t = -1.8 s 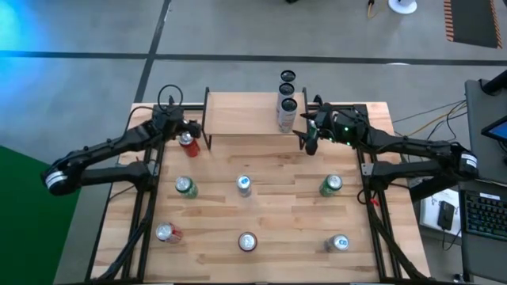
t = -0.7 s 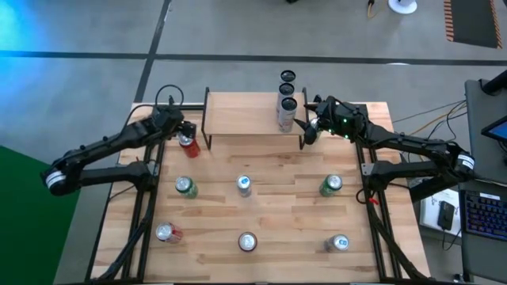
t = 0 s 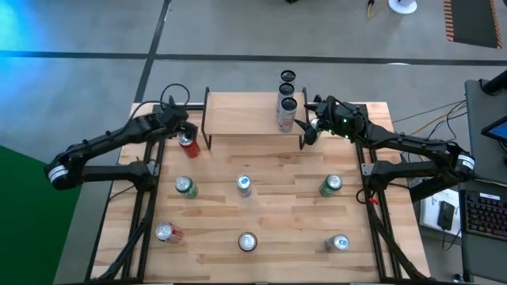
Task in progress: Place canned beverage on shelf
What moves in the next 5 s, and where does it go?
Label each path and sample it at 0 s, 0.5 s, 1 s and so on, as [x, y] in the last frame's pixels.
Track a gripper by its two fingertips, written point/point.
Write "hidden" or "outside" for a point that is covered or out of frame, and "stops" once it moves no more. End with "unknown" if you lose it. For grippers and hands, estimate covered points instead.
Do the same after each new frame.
blue and silver Red Bull can: hidden hidden [178, 123] [182, 130] [188, 140] [189, 143] [189, 139] [203, 150] [228, 153] [240, 156] [243, 157]
red soda can: [189, 146] [189, 147] [189, 147] [192, 150] [198, 154] [199, 156] [199, 156] [200, 156] hidden hidden hidden
robot's left gripper: [175, 122]/[191, 126] [177, 123]/[190, 126] [171, 113]/[182, 117] [171, 114]/[182, 120] [182, 127]/[191, 134] [183, 130]/[192, 139] [184, 117]/[192, 127] [203, 139]/[209, 150] [225, 138]/[231, 148] [237, 143]/[243, 154] [237, 142]/[243, 154]
robot's right gripper: [295, 118]/[303, 105] [295, 118]/[303, 104] [295, 119]/[304, 107] [295, 121]/[304, 109] [295, 119]/[304, 107] [293, 128]/[301, 116] [291, 135]/[298, 122] [290, 153]/[298, 141] [274, 178]/[279, 162] [263, 181]/[270, 165] [260, 182]/[267, 165]

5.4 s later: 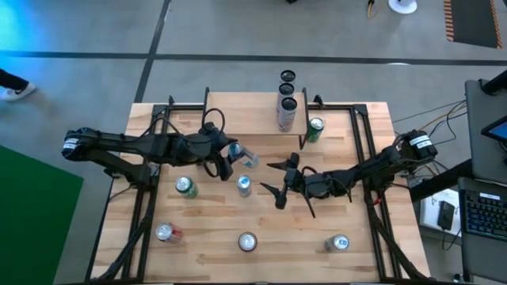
blue and silver Red Bull can: [244, 156] [244, 155] [244, 155] [246, 156] [246, 155] [250, 154] [253, 154] [255, 155] [256, 157] [260, 160] [268, 167]
robot's left gripper: [238, 142]/[244, 153] [238, 141]/[244, 153] [238, 141]/[244, 153] [239, 141]/[244, 153] [238, 141]/[244, 153] [242, 139]/[248, 150] [253, 148]/[258, 159] [255, 148]/[260, 159] [255, 147]/[260, 159] [248, 143]/[253, 157] [238, 152]/[238, 171]
robot's right gripper: [260, 182]/[267, 165] [260, 182]/[267, 165] [261, 182]/[267, 165] [261, 180]/[267, 163] [261, 176]/[268, 160] [261, 176]/[267, 159] [257, 167]/[263, 151] [259, 165]/[263, 154] [258, 165]/[262, 154] [260, 170]/[263, 159] [275, 177]/[274, 165]

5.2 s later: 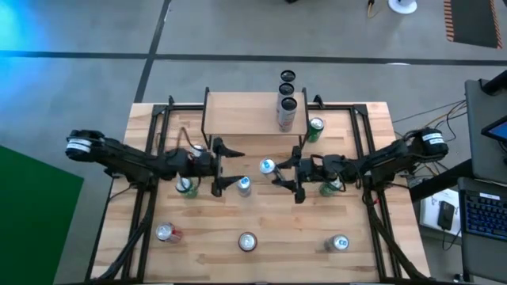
blue and silver Red Bull can: [271, 170] [266, 174] [263, 152] [259, 131] [261, 107] [266, 95] stops
robot's left gripper: [245, 156]/[245, 176] [266, 162]/[266, 182] [267, 162]/[267, 174] [258, 137]/[261, 149] [259, 95]/[263, 104] [266, 84]/[271, 92] [264, 81]/[269, 90] [254, 74]/[263, 88] [239, 104]/[244, 119] [223, 125]/[227, 141] [223, 133]/[226, 146]
robot's right gripper: [272, 180]/[271, 168] [267, 183]/[266, 170] [268, 182]/[267, 169] [274, 165]/[281, 151] [286, 160]/[292, 150] [289, 161]/[295, 151] [290, 161]/[296, 151] [290, 161]/[297, 151] [291, 161]/[298, 151] [289, 163]/[296, 153] [288, 169]/[294, 159]

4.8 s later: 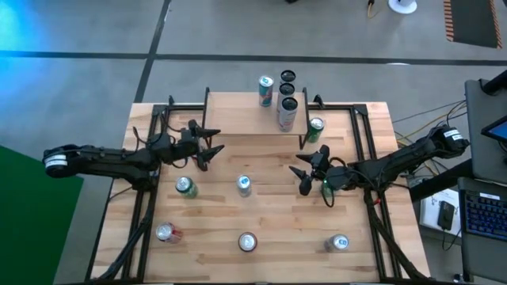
robot's left gripper: [221, 131]/[225, 145] [223, 134]/[226, 146] [224, 132]/[227, 144] [222, 117]/[225, 130] [220, 129]/[222, 139] [219, 141]/[222, 148] [209, 132]/[213, 138] [207, 134]/[211, 140] [202, 133]/[206, 139] [196, 138]/[199, 145] [197, 131]/[202, 138]
robot's right gripper: [289, 166]/[295, 157] [285, 177]/[289, 166] [289, 168]/[293, 160] [300, 157]/[306, 150] [312, 161]/[320, 157] [313, 168]/[320, 163] [313, 167]/[320, 162] [311, 166]/[318, 162] [312, 163]/[320, 160] [313, 165]/[320, 162] [317, 165]/[325, 162]

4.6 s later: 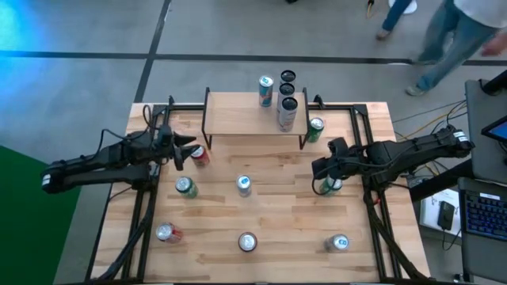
blue and silver Red Bull can: [244, 186] [244, 186] [244, 186] [244, 186] [244, 186] [244, 186] [244, 186] [245, 185] [247, 183] [253, 159] [259, 122]
robot's left gripper: [197, 139]/[201, 146] [201, 134]/[205, 141] [217, 141]/[220, 152] [225, 152]/[226, 162] [226, 152]/[228, 161] [227, 166]/[227, 177] [235, 173]/[234, 186] [245, 176]/[243, 194] [249, 178]/[248, 189] [256, 152]/[257, 165] [258, 106]/[262, 117]

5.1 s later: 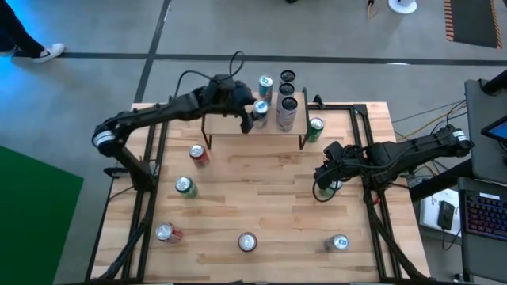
blue and silver Red Bull can: [261, 115] [265, 108] [263, 104] stops
robot's left gripper: [262, 103]/[265, 114] [266, 97]/[270, 107] [264, 91]/[270, 103] [260, 89]/[267, 103] [255, 95]/[261, 107] [243, 100]/[249, 111] [237, 116]/[243, 122] [237, 114]/[241, 120] [238, 139]/[239, 141] [224, 143]/[225, 145] [222, 144]/[222, 146]
robot's right gripper: [317, 169]/[324, 163] [318, 172]/[325, 166] [315, 171]/[322, 165] [313, 170]/[320, 165] [314, 170]/[320, 164] [314, 170]/[320, 164] [314, 170]/[320, 164] [309, 170]/[315, 164] [310, 170]/[316, 165] [301, 178]/[308, 172] [300, 177]/[306, 171]

